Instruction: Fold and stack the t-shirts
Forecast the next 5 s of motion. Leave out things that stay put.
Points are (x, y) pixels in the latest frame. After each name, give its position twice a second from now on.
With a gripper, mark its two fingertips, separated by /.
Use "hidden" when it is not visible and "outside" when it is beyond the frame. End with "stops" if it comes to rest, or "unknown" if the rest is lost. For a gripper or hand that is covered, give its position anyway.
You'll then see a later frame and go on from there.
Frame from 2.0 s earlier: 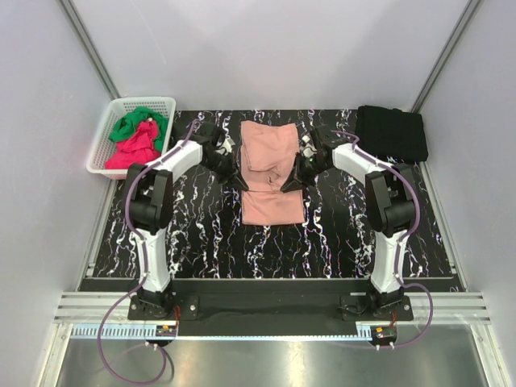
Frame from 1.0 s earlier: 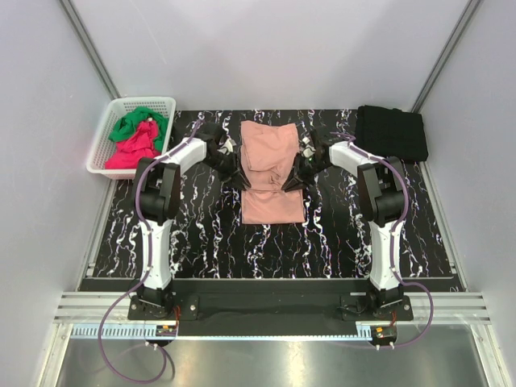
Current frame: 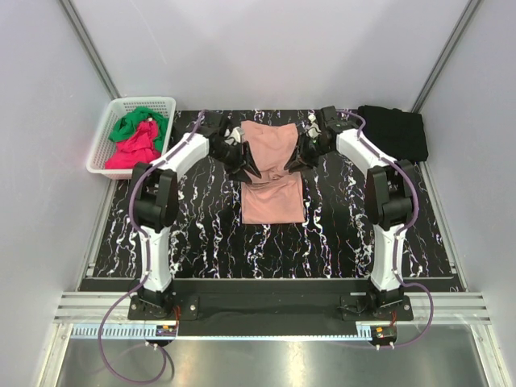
pink t-shirt: (271, 174) (271, 174) (271, 174) (271, 174) (272, 173) (272, 173) (272, 173) (272, 173) (271, 174) (267, 181) (264, 197)
robot's left gripper: (253, 182)/(261, 176) (261, 193)/(270, 188) (259, 193)/(268, 189) (254, 186)/(263, 181) (256, 181)/(265, 177) (242, 189)/(253, 184) (243, 208)/(255, 205) (249, 202)/(261, 200) (253, 208)/(253, 208) (252, 219)/(252, 219) (247, 235)/(247, 235)
robot's right gripper: (286, 169)/(289, 171) (290, 181)/(293, 183) (287, 185)/(290, 187) (284, 177)/(288, 178) (286, 177)/(289, 179) (291, 173)/(294, 174) (292, 197)/(295, 198) (292, 202)/(296, 204) (297, 214)/(297, 214) (295, 219)/(295, 219) (297, 246)/(297, 246)

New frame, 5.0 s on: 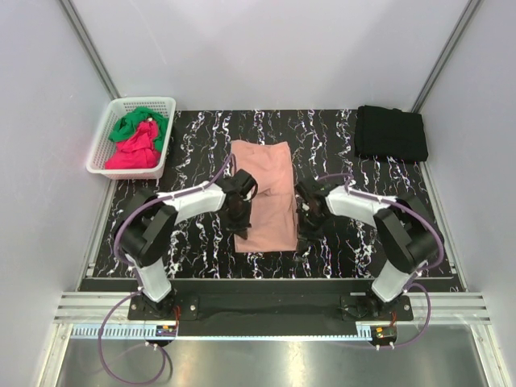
robot's left gripper: (246, 237)/(246, 237) (240, 255)/(240, 255) (232, 239)/(248, 237) (224, 252)/(238, 247) (220, 251)/(234, 245) (220, 236)/(236, 231) (227, 221)/(241, 218) (220, 252)/(235, 247) (227, 258)/(240, 251) (231, 262)/(243, 255) (239, 263)/(248, 255)
robot's right gripper: (298, 250)/(298, 250) (299, 258)/(299, 258) (292, 240)/(300, 242) (296, 246)/(306, 250) (298, 246)/(307, 250) (290, 220)/(299, 222) (291, 217)/(302, 219) (298, 239)/(310, 242) (298, 246)/(308, 249) (292, 246)/(301, 251) (287, 245)/(293, 250)

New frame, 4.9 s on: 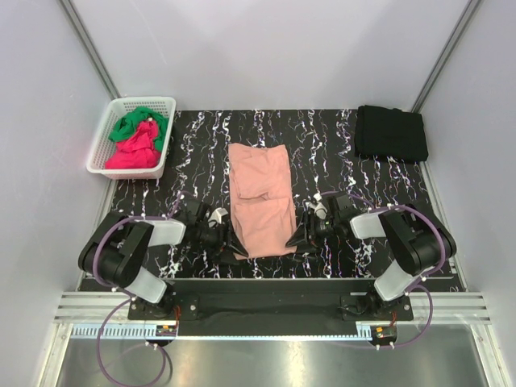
robot's left gripper: (239, 263)/(248, 255) (231, 265)/(242, 258) (226, 261)/(238, 253) (238, 261)/(248, 252) (247, 265)/(256, 257) (242, 265)/(252, 257) (227, 267)/(239, 258) (241, 261)/(252, 252) (245, 255)/(249, 251) stops

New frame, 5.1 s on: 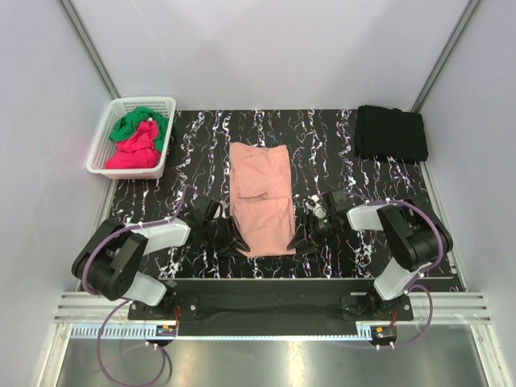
pink t-shirt: (261, 202) (261, 202) (260, 201) (260, 200) (259, 195) (259, 187) (259, 179) (259, 176) (259, 171) (258, 167) (259, 163)
robot's left gripper: (242, 254)/(249, 250) (244, 253)/(244, 253) (237, 255)/(237, 255) (236, 254)/(236, 254) (237, 241)/(237, 241) (235, 222)/(235, 222) (233, 198)/(233, 198) (235, 181)/(235, 181) (235, 162)/(235, 162) (239, 150)/(239, 150) (243, 148)/(243, 148)
robot's right gripper: (288, 248)/(295, 253) (289, 252)/(289, 252) (289, 245)/(289, 245) (289, 244)/(289, 244) (288, 238)/(288, 238) (282, 215)/(282, 215) (282, 200)/(282, 200) (282, 183)/(282, 183) (281, 169)/(281, 169) (283, 164)/(283, 164) (284, 158)/(284, 158)

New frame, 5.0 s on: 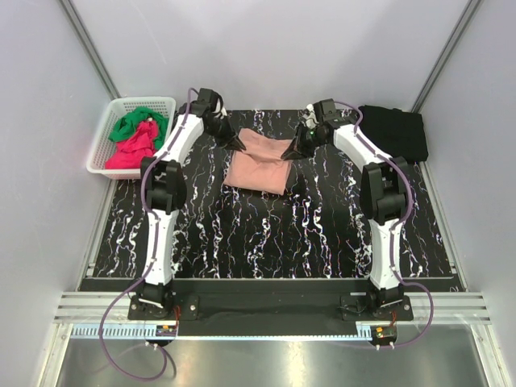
pink t-shirt: (259, 163) (260, 161) (260, 160) (262, 159) (262, 159) (262, 159) (262, 159) (262, 159) (262, 162) (263, 167) (264, 174)
robot's left gripper: (244, 148)/(244, 148) (248, 145)/(248, 145) (251, 146)/(251, 146) (246, 149)/(260, 137) (245, 146)/(260, 133) (241, 150)/(260, 139) (228, 175)/(250, 170) (227, 161)/(250, 157) (246, 164)/(246, 164) (245, 173)/(245, 173) (253, 192)/(253, 192)
robot's right gripper: (284, 158)/(284, 158) (285, 159)/(285, 159) (286, 157)/(286, 157) (288, 151)/(292, 152) (287, 113)/(290, 114) (282, 146)/(285, 147) (272, 161)/(275, 162) (275, 163)/(278, 163) (277, 160)/(277, 160) (279, 172)/(279, 172) (283, 184)/(283, 184)

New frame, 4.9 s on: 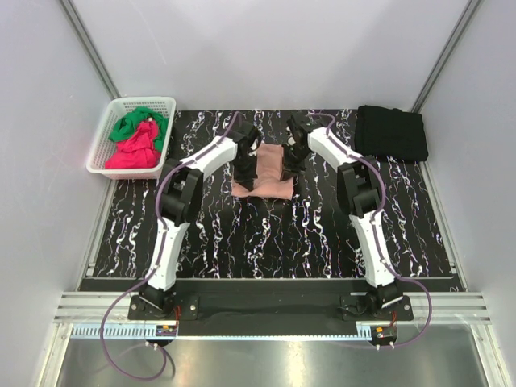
pink t-shirt: (264, 171) (265, 194) (265, 203) stops
robot's left gripper: (252, 190)/(252, 190) (252, 217)/(252, 217) (251, 227)/(258, 228) (227, 189)/(240, 183) (239, 185)/(248, 178) (237, 183)/(246, 176) (237, 185)/(244, 179) (239, 186)/(246, 180) (247, 183)/(254, 178) (250, 182)/(252, 181) (251, 178)/(251, 178)
robot's right gripper: (282, 181)/(282, 181) (285, 208)/(285, 208) (285, 218)/(286, 218) (306, 183)/(313, 186) (303, 182)/(309, 185) (301, 185)/(307, 189) (299, 185)/(305, 189) (295, 188)/(301, 192) (295, 189)/(300, 193) (295, 193)/(295, 193) (293, 184)/(293, 184)

